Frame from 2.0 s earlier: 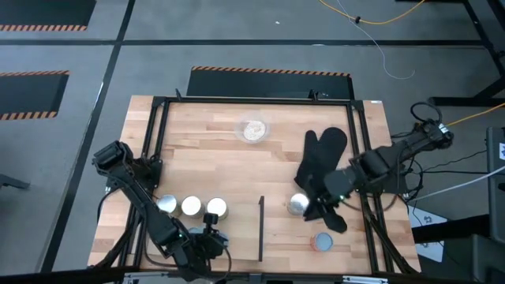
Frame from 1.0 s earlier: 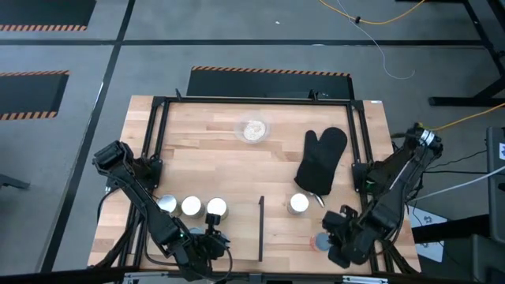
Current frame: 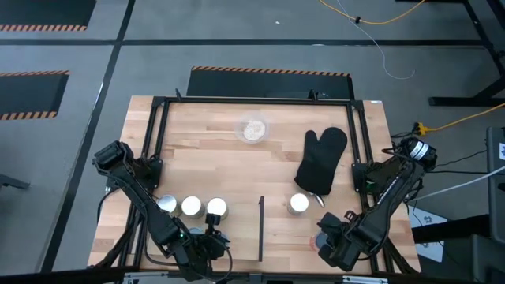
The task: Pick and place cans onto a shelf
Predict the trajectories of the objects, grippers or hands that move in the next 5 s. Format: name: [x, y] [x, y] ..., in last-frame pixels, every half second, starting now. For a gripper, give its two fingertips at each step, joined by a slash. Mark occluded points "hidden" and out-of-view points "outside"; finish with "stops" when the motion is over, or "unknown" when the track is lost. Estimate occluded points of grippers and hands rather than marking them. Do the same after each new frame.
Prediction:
red can with blue-grey lid: [321, 242] [321, 242] [321, 243] [318, 246] [303, 247] [282, 226] [264, 183] [253, 158] [249, 161] [246, 164] [245, 165]
robot's left gripper: [231, 243]/[230, 247] [231, 243]/[230, 247] [231, 243]/[230, 247] [231, 244]/[231, 248] [237, 266]/[235, 270] [243, 249]/[241, 253] [258, 187]/[257, 192] [249, 180]/[248, 184] [245, 186]/[243, 190] [244, 185]/[243, 189] [243, 182]/[242, 186]
robot's right gripper: [330, 241]/[332, 238] [330, 239]/[332, 236] [329, 240]/[331, 237] [327, 237]/[327, 237] [309, 241]/[309, 240] [283, 212]/[282, 211] [264, 160]/[263, 159] [253, 151]/[253, 150] [249, 157]/[249, 156] [247, 157]/[247, 155] [252, 157]/[251, 153]

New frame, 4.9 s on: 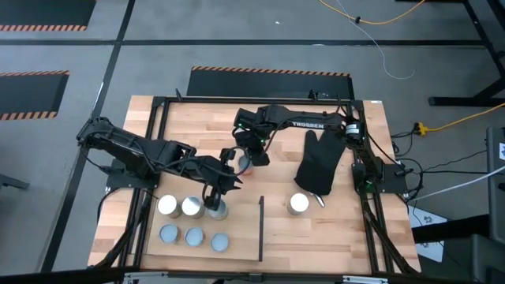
red can with blue-grey lid: [245, 165] [245, 165] [245, 165] [245, 166] hidden hidden hidden hidden [249, 189] [243, 228] [242, 241]
robot's left gripper: [243, 183]/[242, 188] [242, 170]/[240, 174] [242, 155]/[241, 159] [245, 157]/[242, 162] [243, 161]/[238, 165] [243, 163]/[238, 166] [242, 166]/[242, 166] [246, 168]/[246, 168] [248, 191]/[248, 191] [241, 227]/[241, 228] [240, 244]/[240, 245]
robot's right gripper: [249, 157]/[248, 153] [266, 160]/[265, 157] [279, 171]/[278, 167] [285, 176]/[284, 172] [284, 177]/[284, 173] [284, 177]/[283, 173] [292, 177]/[292, 173] [297, 182]/[297, 177] [299, 195]/[299, 191] [301, 202]/[301, 197] [299, 203]/[298, 198]

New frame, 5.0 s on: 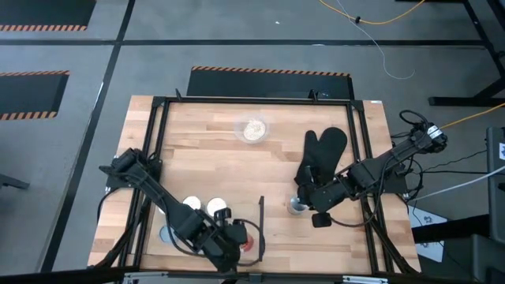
robot's left gripper: [240, 244]/[240, 245] [240, 244]/[240, 244] [239, 245]/[239, 245] [239, 243]/[239, 247] [240, 242]/[240, 249] [236, 243]/[234, 251] [230, 242]/[227, 248] [235, 249]/[235, 250] [246, 242]/[246, 243] [242, 241]/[242, 241] [246, 242]/[246, 242]

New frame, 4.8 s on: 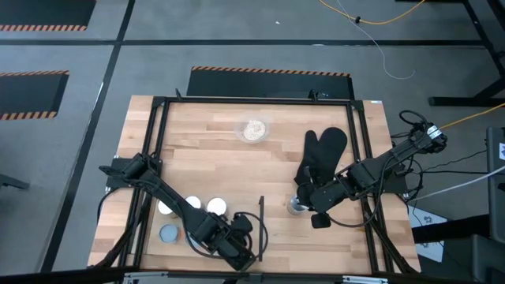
robot's left gripper: [244, 243]/[244, 243] [246, 242]/[247, 242] [246, 239]/[249, 243] [246, 241]/[249, 245] [246, 235]/[248, 240] [253, 196]/[253, 201] [252, 168]/[252, 173] [251, 175]/[250, 179] stops
robot's right gripper: [298, 204]/[297, 199] [298, 204]/[297, 199] [298, 204]/[297, 199] [298, 204]/[297, 199] [300, 203]/[300, 198] [301, 198]/[301, 194] [297, 194]/[297, 190] [307, 198]/[309, 194] stops

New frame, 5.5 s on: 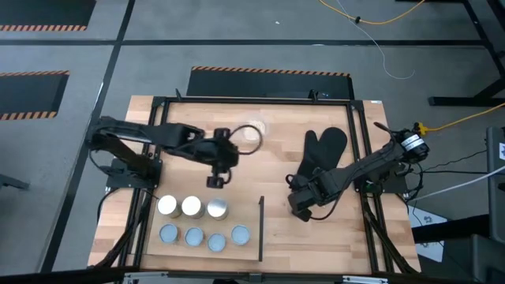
can with silver lid: hidden [278, 181] [261, 163] [250, 167] stops
robot's left gripper: [237, 161]/[236, 166] [221, 173]/[221, 177] [225, 175]/[224, 179] [225, 175]/[225, 179] [225, 175]/[225, 179] [225, 175]/[225, 179] [225, 175]/[225, 179] [229, 174]/[228, 179] [242, 169]/[241, 175] [258, 173]/[257, 178] [257, 173]/[256, 178]
robot's right gripper: [304, 195]/[304, 195] [283, 171]/[283, 171] [267, 153]/[267, 153] [253, 155]/[253, 155] [252, 156]/[252, 155] [252, 159]/[252, 158] [251, 161]/[250, 157] [260, 161]/[259, 156] [281, 168]/[281, 163] stops

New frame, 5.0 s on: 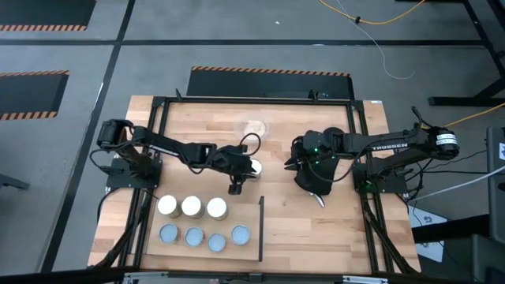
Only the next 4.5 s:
can with silver lid: [252, 170] [251, 170] [251, 170] [252, 180] [247, 198] [243, 208] stops
robot's left gripper: [257, 173]/[256, 178] [254, 173]/[253, 176] [254, 173]/[254, 173] [254, 183]/[254, 183] [250, 203]/[250, 203] [247, 214]/[247, 214] [248, 215]/[248, 215] [248, 218]/[248, 218] stops

